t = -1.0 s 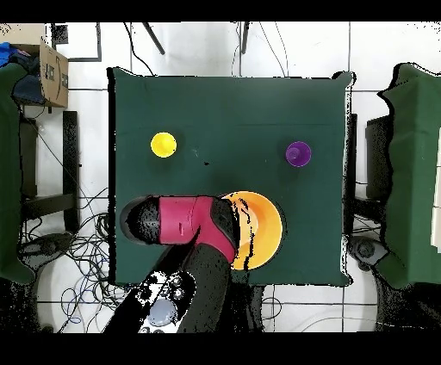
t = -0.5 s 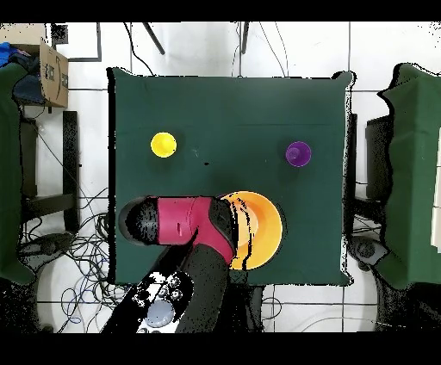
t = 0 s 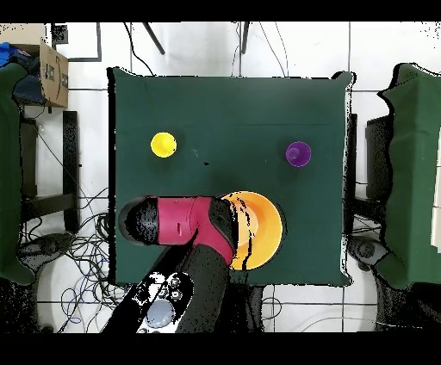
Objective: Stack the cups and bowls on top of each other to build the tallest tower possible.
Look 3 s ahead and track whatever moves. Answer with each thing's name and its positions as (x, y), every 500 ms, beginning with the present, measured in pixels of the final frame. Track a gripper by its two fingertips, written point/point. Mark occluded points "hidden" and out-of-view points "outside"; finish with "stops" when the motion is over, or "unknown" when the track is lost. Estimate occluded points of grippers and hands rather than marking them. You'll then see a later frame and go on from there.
gripper: (214, 208)/(226, 216) (218, 203)/(230, 211) (222, 191)/(235, 201) (217, 164)/(232, 175) (204, 138)/(220, 149) (172, 142)/(192, 154) (141, 140)/(165, 154)

